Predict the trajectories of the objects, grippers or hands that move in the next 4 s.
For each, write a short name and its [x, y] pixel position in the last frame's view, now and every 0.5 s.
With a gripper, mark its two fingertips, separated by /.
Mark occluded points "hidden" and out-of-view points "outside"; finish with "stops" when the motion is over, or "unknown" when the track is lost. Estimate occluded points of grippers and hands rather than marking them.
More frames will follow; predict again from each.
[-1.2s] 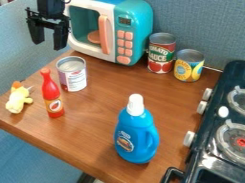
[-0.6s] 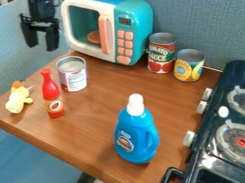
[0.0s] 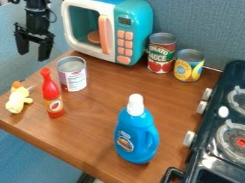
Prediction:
purple and white can: [72, 74] [77, 76] [104, 90] [122, 97] [125, 97] stops
black robot gripper: [23, 53]/[43, 60] [40, 63]/[57, 70] [63, 84]/[79, 91] [81, 96]/[96, 103] [81, 77]/[98, 84] [71, 68]/[91, 77] [62, 58]/[83, 69] [54, 51]/[77, 63] [54, 51]/[77, 63]

